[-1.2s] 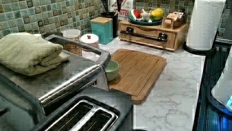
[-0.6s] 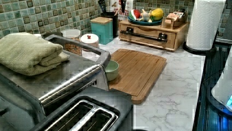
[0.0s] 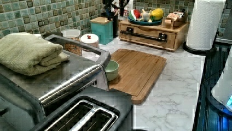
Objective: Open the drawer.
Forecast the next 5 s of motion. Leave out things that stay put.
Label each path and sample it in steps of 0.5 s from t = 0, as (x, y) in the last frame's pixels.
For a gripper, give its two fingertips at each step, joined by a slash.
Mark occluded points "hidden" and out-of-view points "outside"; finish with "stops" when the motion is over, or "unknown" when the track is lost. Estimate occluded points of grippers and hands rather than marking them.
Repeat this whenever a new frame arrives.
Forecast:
wooden drawer with black handle: (151, 34) (151, 34) (151, 34) (151, 34) (151, 34) (151, 34) (151, 34) (151, 34) (150, 35) (146, 37) (142, 40)
black robot gripper: (110, 20)/(122, 16) (121, 23)/(132, 18) (131, 30)/(141, 25) (132, 35)/(142, 29) (132, 38)/(141, 33) (132, 41)/(140, 35) (132, 45)/(141, 39) (133, 47)/(141, 41) (131, 46)/(140, 41) (125, 51)/(135, 44) (118, 56)/(129, 48)

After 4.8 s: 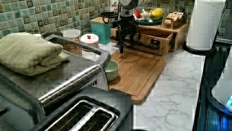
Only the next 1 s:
wooden drawer with black handle: (144, 39) (139, 42) (137, 43)
black robot gripper: (122, 53)/(132, 46) (114, 59)/(125, 51) (112, 60)/(123, 52)

